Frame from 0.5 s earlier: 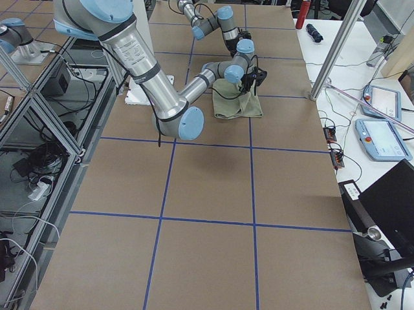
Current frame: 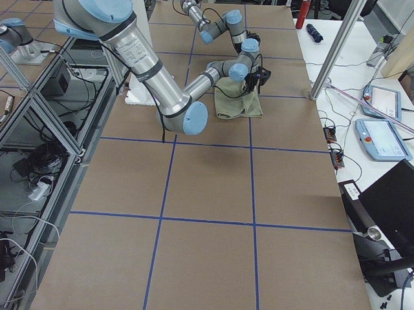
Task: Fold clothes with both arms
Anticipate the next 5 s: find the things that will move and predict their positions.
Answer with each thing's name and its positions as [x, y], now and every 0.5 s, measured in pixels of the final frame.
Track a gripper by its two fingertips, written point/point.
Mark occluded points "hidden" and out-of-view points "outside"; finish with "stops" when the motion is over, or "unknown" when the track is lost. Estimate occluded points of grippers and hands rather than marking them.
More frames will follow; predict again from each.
robot's left gripper: [248, 70]/[249, 71] [258, 61]/[263, 64] [260, 45]/[265, 49] [261, 38]/[264, 42] [260, 37]/[263, 41] [259, 37]/[263, 41] [258, 32]/[259, 37] [259, 6]/[255, 13] outside outside outside
robot's right gripper: [251, 93]/[251, 94] [255, 90]/[249, 98] [243, 84]/[238, 95] [234, 88]/[231, 98] [246, 92]/[245, 102] [257, 95]/[257, 104] [269, 97]/[270, 108] [278, 124]/[282, 138] [262, 164]/[271, 182] [242, 187]/[249, 207] [237, 193]/[243, 214]

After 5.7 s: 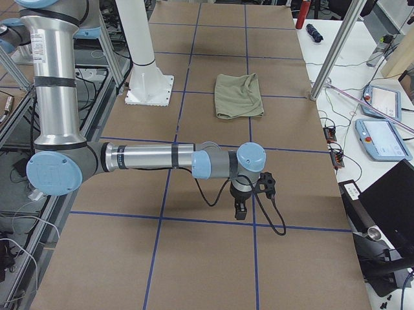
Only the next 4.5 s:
robot's right gripper: [235, 195]/[237, 216] [232, 195]/[233, 217] [227, 200]/[227, 223] stops

